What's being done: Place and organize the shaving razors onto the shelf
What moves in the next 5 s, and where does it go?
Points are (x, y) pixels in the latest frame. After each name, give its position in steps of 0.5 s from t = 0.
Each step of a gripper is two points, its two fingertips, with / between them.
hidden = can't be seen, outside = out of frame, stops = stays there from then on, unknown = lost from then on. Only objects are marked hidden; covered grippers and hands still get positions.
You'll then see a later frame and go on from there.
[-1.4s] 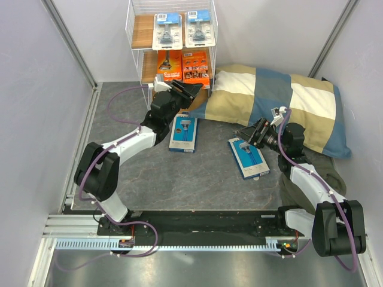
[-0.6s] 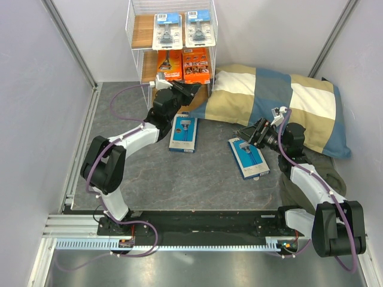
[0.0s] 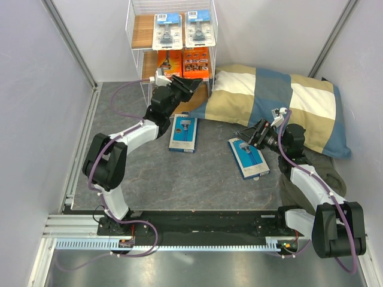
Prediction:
blue Harry's razor box: (183, 133) (183, 133) (183, 133) (183, 133) (183, 133) (183, 133) (184, 132) (186, 137) (189, 145) (195, 147) (200, 140)
robot's left gripper: (200, 82)/(201, 79) (198, 101)/(204, 96) (181, 117)/(193, 113) (163, 151)/(176, 144) (163, 154)/(176, 146) (164, 144)/(177, 136) (172, 144)/(181, 139) (176, 149)/(183, 146) (177, 162)/(184, 159) (174, 159)/(184, 154) (179, 163)/(187, 158)
robot's right gripper: (234, 134)/(241, 137) (234, 134)/(241, 137) (233, 135)/(241, 139) (232, 141)/(239, 146) (224, 147)/(232, 152) (207, 143)/(216, 149) (191, 141)/(198, 145) (192, 147)/(196, 149) (195, 158)/(199, 160) (201, 157)/(205, 159) (207, 151)/(210, 153)

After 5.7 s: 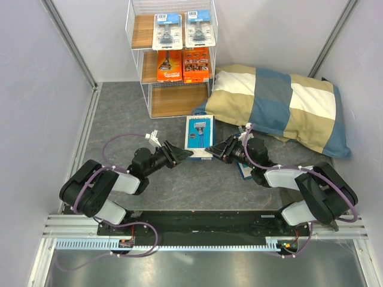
blue Harry's razor box: (200, 137) (201, 134) (202, 137) (210, 150) (217, 146) (228, 138) (228, 138) (227, 139) (212, 139) (188, 146) (177, 127)
robot's left gripper: (190, 155)/(193, 152) (191, 152)/(192, 149) (188, 152)/(190, 150) (191, 160)/(193, 160) (189, 158)/(194, 157) (198, 161)/(201, 159) (213, 156)/(215, 155) (220, 156)/(220, 155) (206, 155)/(206, 153) (182, 160)/(184, 157) (172, 149)/(173, 146)
robot's right gripper: (206, 149)/(208, 152) (207, 147)/(209, 150) (205, 145)/(209, 150) (206, 145)/(209, 149) (216, 141)/(216, 143) (227, 132)/(227, 134) (227, 132)/(228, 134) (227, 134)/(228, 136) (226, 136)/(230, 142) (228, 135)/(232, 141) (229, 136)/(234, 142)

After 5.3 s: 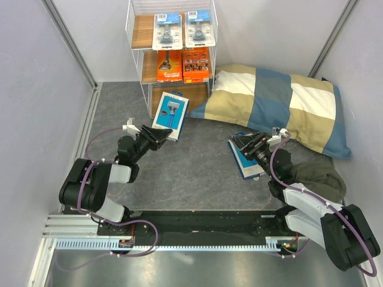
blue Harry's razor box: (171, 116) (168, 111) (175, 105) (180, 100) (189, 97) (195, 96) stops
robot's left gripper: (170, 132)/(171, 130) (171, 125)/(172, 121) (178, 118)/(179, 114) (182, 112)/(184, 108) (194, 111)/(195, 106) (199, 108)/(201, 103) (199, 116)/(204, 105) (194, 123)/(202, 111) (192, 122)/(200, 111) (200, 139)/(211, 131) (208, 154)/(221, 149)
robot's right gripper: (230, 136)/(235, 142) (231, 135)/(236, 142) (233, 135)/(238, 141) (234, 135)/(239, 142) (235, 136)/(239, 143) (235, 138)/(240, 144) (235, 139)/(240, 145) (235, 141)/(241, 147) (237, 138)/(248, 142) (242, 139)/(257, 146) (253, 142)/(268, 151)

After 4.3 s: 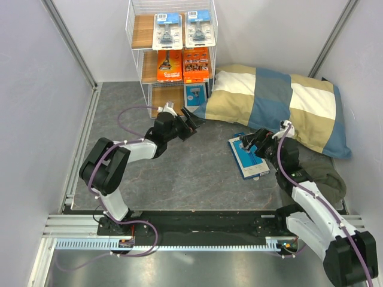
blue Harry's razor box: (248, 156) (248, 156) (246, 156) (235, 157) (228, 161) (227, 165) (225, 172) (227, 171) (229, 166) (233, 152) (238, 136)
robot's left gripper: (197, 130)/(206, 121) (207, 151)/(220, 145) (210, 158)/(223, 153) (212, 162)/(225, 157) (217, 164)/(219, 163) (217, 167)/(217, 167) (215, 173)/(215, 173) (217, 170)/(217, 170) (209, 164)/(220, 163) (194, 153)/(207, 152) (199, 152)/(208, 151)
robot's right gripper: (241, 137)/(255, 143) (249, 141)/(265, 150) (246, 147)/(259, 154) (237, 155)/(245, 159) (233, 160)/(239, 162) (230, 164)/(238, 167) (226, 166)/(236, 168) (225, 165)/(232, 167) (227, 163)/(230, 164) (232, 146)/(235, 148) (239, 130)/(240, 132)

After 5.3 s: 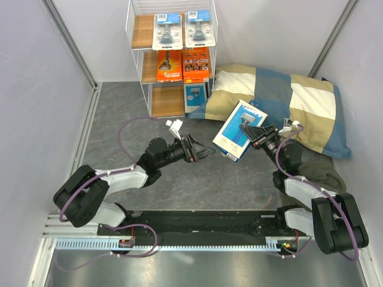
blue Harry's razor box: (240, 131) (241, 130) (241, 130) (240, 130) (208, 125) (182, 130) (173, 127) (170, 121) (171, 112) (171, 104) (171, 99)
robot's left gripper: (208, 151)/(215, 150) (226, 149)/(230, 149) (230, 150)/(231, 150) (228, 148)/(230, 147) (203, 143)/(204, 142) (179, 148)/(181, 146) (169, 146)/(171, 144) (169, 137)/(171, 134) (170, 126)/(172, 122) (172, 118)/(174, 114) (173, 112)/(175, 108)
robot's right gripper: (241, 125)/(241, 127) (240, 125)/(240, 127) (241, 124)/(240, 127) (240, 124)/(240, 130) (239, 126)/(240, 132) (238, 126)/(240, 132) (237, 127)/(239, 133) stops

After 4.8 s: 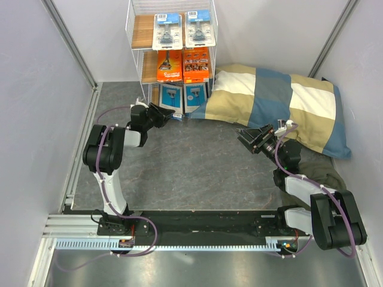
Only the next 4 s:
robot's left gripper: (172, 115)/(174, 111) (173, 111)/(174, 107) (171, 119)/(175, 110) (165, 122)/(174, 109) (170, 125)/(180, 115) (170, 120)/(182, 112) (155, 114)/(171, 110) (142, 130)/(160, 127) (140, 141)/(158, 138)
robot's right gripper: (236, 130)/(239, 137) (236, 130)/(239, 137) (236, 131)/(239, 137) (237, 131)/(239, 137) (237, 131)/(239, 138) (235, 133)/(239, 140) (233, 134)/(240, 140) (240, 136)/(253, 143) (244, 139)/(259, 146)

